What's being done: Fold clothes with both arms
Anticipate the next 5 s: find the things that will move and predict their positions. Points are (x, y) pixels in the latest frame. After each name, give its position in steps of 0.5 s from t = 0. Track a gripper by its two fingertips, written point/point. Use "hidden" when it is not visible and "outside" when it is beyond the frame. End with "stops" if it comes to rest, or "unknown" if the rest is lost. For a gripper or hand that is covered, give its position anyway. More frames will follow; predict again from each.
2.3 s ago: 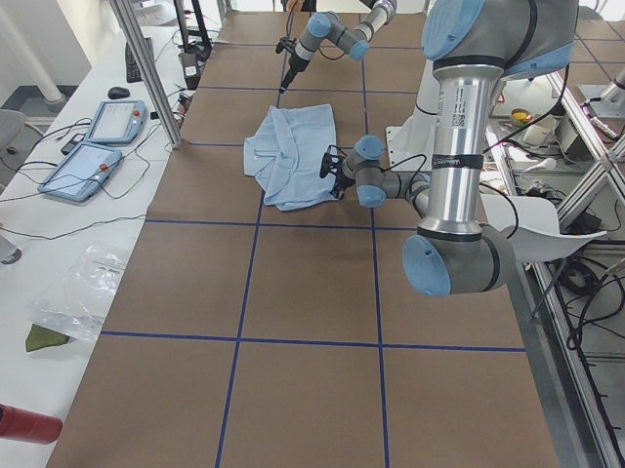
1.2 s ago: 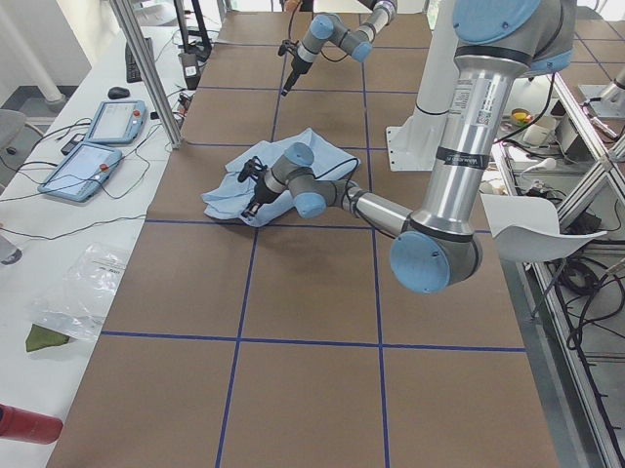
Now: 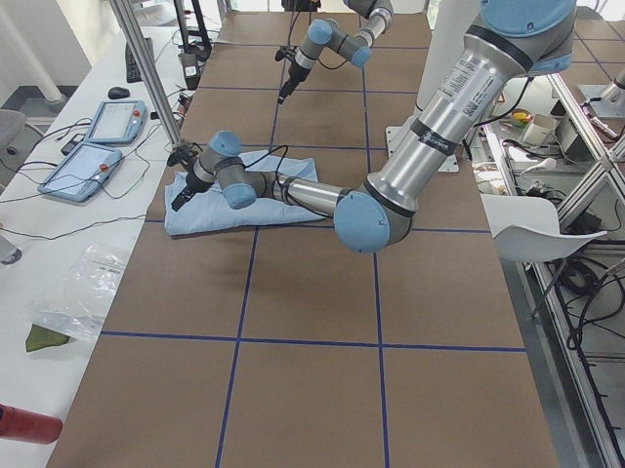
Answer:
robot's left gripper: (176, 208)/(190, 196) (187, 211)/(204, 196) (189, 214)/(206, 198) (192, 215)/(208, 198) (193, 216)/(208, 199) (194, 217)/(209, 200) (195, 220)/(210, 202) (196, 221)/(211, 204) stops
robot's right gripper: (279, 103)/(288, 95) (266, 130)/(279, 122) (267, 147)/(281, 140) (262, 152)/(274, 144) (261, 156)/(272, 148) (264, 158)/(274, 152) (265, 158)/(272, 153) (268, 156)/(268, 156) (267, 155)/(267, 155) (264, 157)/(270, 152) (265, 157)/(271, 152)

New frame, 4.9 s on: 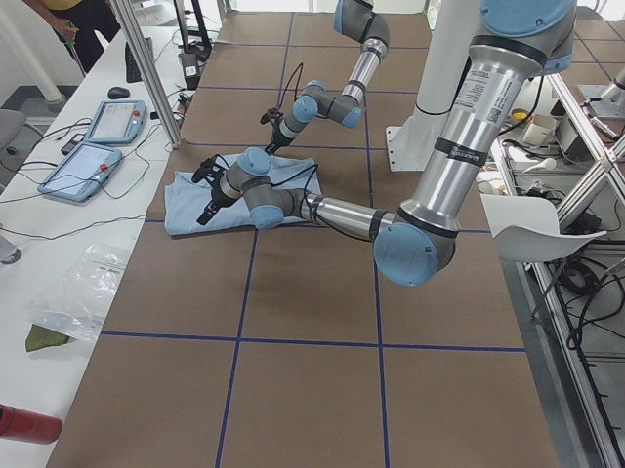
light blue shirt: (239, 196) (239, 196) (240, 195) (249, 185) (266, 168) (281, 153) stops
robot's right gripper: (265, 158)/(271, 152) (265, 157)/(270, 153) (265, 155)/(266, 155) (268, 141)/(268, 141) (296, 122)/(296, 122) (302, 116)/(302, 116) (294, 116)/(300, 110) (277, 138)/(286, 124) (276, 150)/(281, 133) stops

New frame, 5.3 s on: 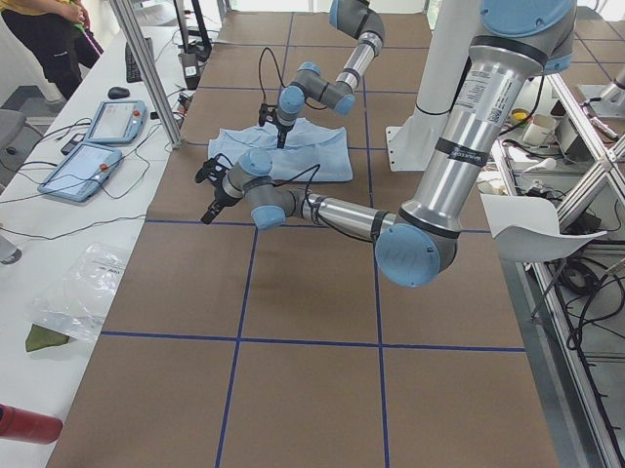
robot's left gripper: (204, 220)/(219, 202) (204, 220)/(219, 202) (205, 220)/(219, 202) (215, 209)/(230, 190) (266, 181)/(277, 159) (314, 168)/(318, 145) (339, 176)/(336, 154) (349, 179)/(345, 161) (349, 182)/(346, 165) (348, 180)/(346, 170) (347, 179)/(345, 172)
robot's right gripper: (280, 145)/(283, 126) (285, 131)/(286, 112) (292, 106)/(292, 87) (297, 91)/(296, 74) (305, 84)/(306, 73) (310, 88)/(315, 82) (314, 90)/(321, 86) stops

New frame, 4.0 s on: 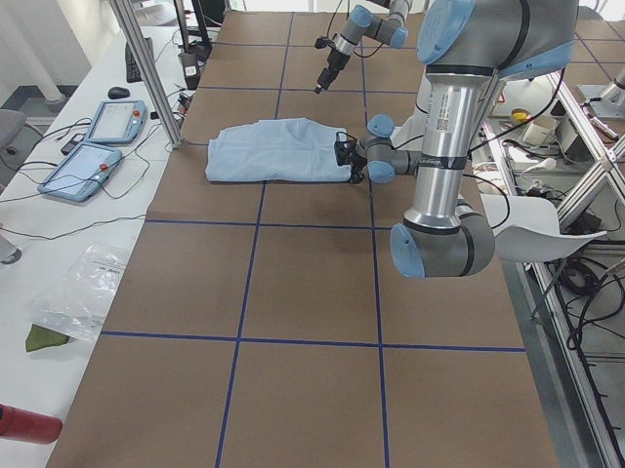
robot's left gripper: (349, 182)/(346, 165) (348, 180)/(346, 169) (347, 179)/(345, 172) (345, 171)/(345, 171) stops
robot's right gripper: (316, 93)/(324, 89) (316, 93)/(324, 90) (317, 94)/(324, 90) (323, 100)/(332, 96) (334, 115)/(345, 112) (335, 128)/(348, 125) (335, 135)/(347, 133) (335, 137)/(347, 134) (335, 137)/(347, 135) (334, 143)/(346, 140) (332, 143)/(343, 141)

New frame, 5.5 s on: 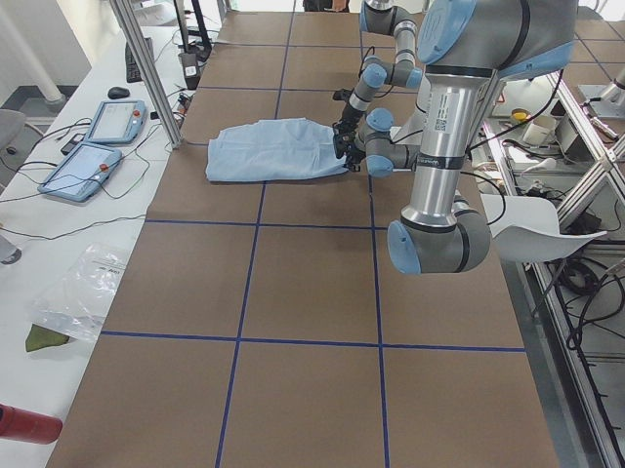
light blue shirt: (279, 152) (290, 150) (300, 148) (307, 147) (305, 150) (303, 153) (300, 154) (296, 153) stops
robot's left gripper: (345, 166)/(345, 166) (346, 158)/(346, 158) (354, 128)/(354, 128) (372, 107)/(372, 106) (355, 118)/(355, 118) (313, 129)/(313, 129) (282, 145)/(282, 145) (270, 162)/(270, 161) (265, 164)/(266, 159) (264, 169)/(271, 152) (264, 171)/(272, 154)
robot's right gripper: (335, 142)/(336, 142) (333, 136)/(334, 136) (344, 117)/(345, 117) (363, 99)/(363, 99) (351, 99)/(352, 99) (319, 109)/(319, 109) (290, 122)/(290, 122) (273, 132)/(274, 131) (262, 132)/(270, 128) (261, 131)/(274, 123) (270, 131)/(280, 120)

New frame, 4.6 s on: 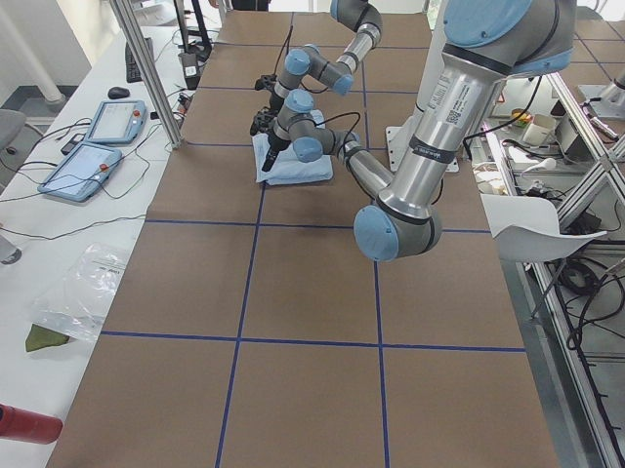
robot's left gripper: (264, 170)/(272, 153) (264, 171)/(272, 154) (264, 171)/(272, 154) (264, 171)/(272, 153) (264, 169)/(272, 152) (266, 169)/(274, 151) (281, 180)/(291, 162) (275, 215)/(293, 198) (268, 275)/(286, 251) (269, 332)/(286, 301) (286, 363)/(299, 329)
robot's right gripper: (263, 132)/(275, 123) (276, 126)/(286, 115) (302, 121)/(310, 109) (310, 125)/(316, 114) (312, 127)/(318, 116) (310, 116)/(316, 105) (305, 83)/(309, 71) (304, 38)/(302, 26) (325, 8)/outside (338, 1)/outside (340, 2)/outside

